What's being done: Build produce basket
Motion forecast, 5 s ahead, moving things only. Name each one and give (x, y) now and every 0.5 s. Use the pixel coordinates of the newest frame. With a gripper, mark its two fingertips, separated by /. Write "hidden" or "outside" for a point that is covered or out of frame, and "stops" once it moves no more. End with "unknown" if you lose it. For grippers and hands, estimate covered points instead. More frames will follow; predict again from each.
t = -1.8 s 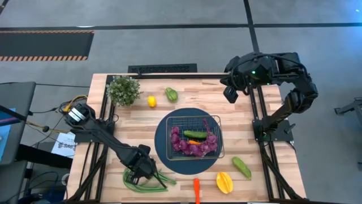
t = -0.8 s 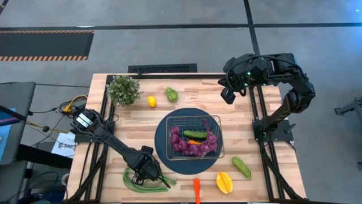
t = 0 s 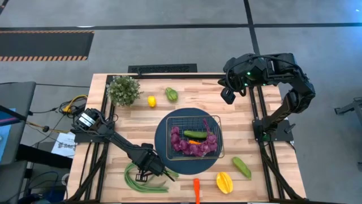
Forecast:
bundle of long green beans: (147, 178) (149, 179) (161, 161) (170, 142) (163, 113) (169, 114) (184, 119) (193, 122) (190, 132) (187, 138) (185, 141)
robot's left gripper: (145, 165)/(145, 166) (145, 164)/(145, 164) (151, 149)/(151, 149) (164, 120)/(164, 120) (153, 85)/(153, 85) (167, 88)/(167, 88) (181, 94)/(181, 94) (196, 101)/(196, 101) (193, 111)/(193, 111) (178, 114)/(178, 114) (171, 125)/(171, 125)
robot's right gripper: (218, 83)/(218, 82) (218, 83)/(218, 82) (218, 83)/(218, 82) (218, 83)/(218, 82) (219, 77)/(220, 76) (224, 66)/(225, 64) (224, 67)/(225, 66) stops

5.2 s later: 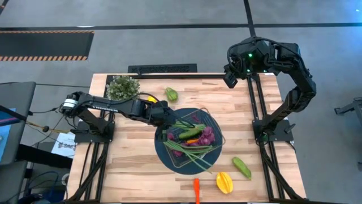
light green bitter gourd: (242, 168) (242, 168) (242, 168) (242, 168) (242, 168) (242, 168) (242, 168) (242, 168) (242, 170) (242, 168) (230, 145)
robot's left gripper: (171, 124)/(171, 124) (173, 126)/(173, 126) (175, 130)/(175, 130) (177, 127)/(176, 132) (171, 109)/(172, 116) (151, 107)/(153, 115) stops
robot's right gripper: (223, 68)/(224, 67) (223, 68)/(224, 67) (223, 68)/(224, 67) (223, 68)/(224, 67) (219, 80)/(220, 79) (235, 121)/(236, 121) (249, 155)/(251, 153) (240, 170)/(247, 165) (236, 172)/(243, 165) (235, 172)/(239, 168) (229, 142)/(232, 139)

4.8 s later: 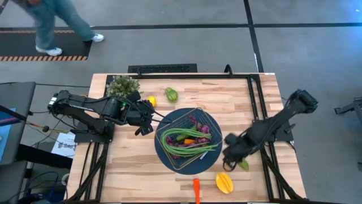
light green bitter gourd: (240, 160) (215, 123) (201, 133) (200, 137) (198, 138) (194, 139) stops
robot's left gripper: (150, 108)/(152, 115) (150, 109)/(152, 116) (150, 109)/(152, 116) (150, 110)/(152, 117) (150, 110)/(152, 117) (148, 102)/(151, 108) (144, 110)/(147, 116) (150, 118)/(152, 124) (153, 124)/(154, 131) (153, 129)/(153, 136) (152, 130)/(153, 137)
robot's right gripper: (234, 159)/(238, 156) (210, 125)/(213, 121) (193, 133)/(195, 129) (193, 137)/(195, 132) (191, 141)/(197, 129) (194, 126)/(200, 114) (201, 112)/(207, 100) (203, 123)/(209, 111) (201, 168)/(210, 157) (214, 197)/(224, 188) (227, 190)/(237, 182)

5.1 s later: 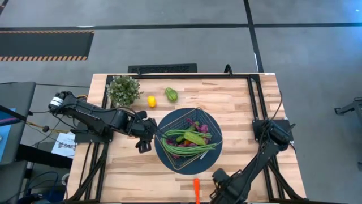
yellow star fruit: hidden hidden (222, 181) (212, 149) (192, 116) (194, 123) (195, 126) stops
robot's left gripper: (152, 131)/(153, 138) (152, 131)/(153, 137) (152, 131)/(153, 137) (152, 130)/(153, 137) (152, 130)/(153, 137) (152, 130)/(153, 137) (152, 130)/(153, 137) (152, 130)/(153, 137) (153, 120)/(155, 127) (148, 100)/(151, 106) (148, 96)/(151, 102)
robot's right gripper: (224, 191)/(233, 183) (222, 189)/(230, 182) (225, 184)/(226, 184) (217, 153)/(218, 153) (199, 120)/(199, 120) (200, 123)/(200, 123) (202, 128)/(202, 127) (201, 131)/(203, 128) (195, 134)/(200, 127) (187, 116)/(192, 108) (198, 103)/(203, 94)

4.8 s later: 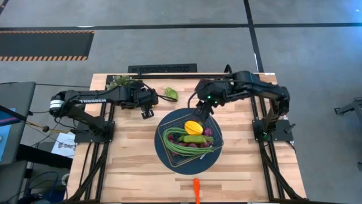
robot's left gripper: (148, 95)/(150, 101) (145, 95)/(151, 100) (144, 97)/(153, 101) (147, 100)/(156, 104) (149, 102)/(155, 110) (159, 100)/(157, 110) (155, 95)/(151, 104) (153, 96)/(148, 105) (154, 96)/(147, 104) (155, 97)/(149, 106) (154, 99)/(149, 107)
robot's right gripper: (196, 106)/(201, 99) (199, 98)/(203, 89) (200, 96)/(203, 86) (199, 95)/(202, 86) (198, 95)/(201, 86) (197, 95)/(201, 86) (194, 94)/(198, 85) (191, 93)/(196, 84) (189, 91)/(194, 83) stops

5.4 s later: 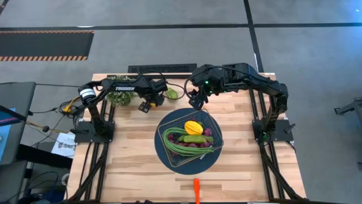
yellow lemon: (153, 101) (159, 95) (165, 90) (166, 107) (169, 129) (177, 130) (175, 131) (176, 132) (176, 134) (177, 137) (177, 137)
robot's left gripper: (153, 96)/(149, 104) (154, 97)/(153, 101) (163, 87)/(163, 93) (167, 104)/(166, 110) (171, 124)/(168, 130) (177, 125)/(175, 130) (176, 128)/(174, 133) (175, 129)/(173, 135) (177, 127)/(174, 136) (179, 111)/(177, 121) (172, 94)/(171, 102)
robot's right gripper: (188, 94)/(193, 85) (189, 94)/(193, 85) (191, 94)/(196, 86) (196, 92)/(201, 84) (198, 87)/(203, 79) (198, 85)/(204, 78) stops

